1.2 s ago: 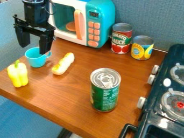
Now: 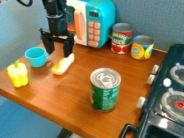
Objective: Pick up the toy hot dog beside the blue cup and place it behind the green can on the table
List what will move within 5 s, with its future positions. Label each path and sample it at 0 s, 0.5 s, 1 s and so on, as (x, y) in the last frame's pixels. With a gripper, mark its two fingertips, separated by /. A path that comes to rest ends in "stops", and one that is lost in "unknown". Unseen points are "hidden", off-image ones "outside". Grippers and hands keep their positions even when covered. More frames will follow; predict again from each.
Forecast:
toy hot dog: (63, 64) (63, 64) (61, 63) (61, 63) (70, 56) (86, 54) (89, 59) (88, 71) (87, 78) stops
blue cup: (37, 57) (37, 57) (36, 57) (32, 58) stops
black robot gripper: (51, 53)/(67, 57) (52, 60)/(68, 64) (52, 67)/(67, 71) (55, 66)/(67, 70) (64, 58)/(76, 63) (79, 57)/(92, 63) (82, 62)/(95, 67) (80, 73)/(94, 78) (80, 80)/(95, 84) (81, 74)/(99, 78) (81, 60)/(99, 64)

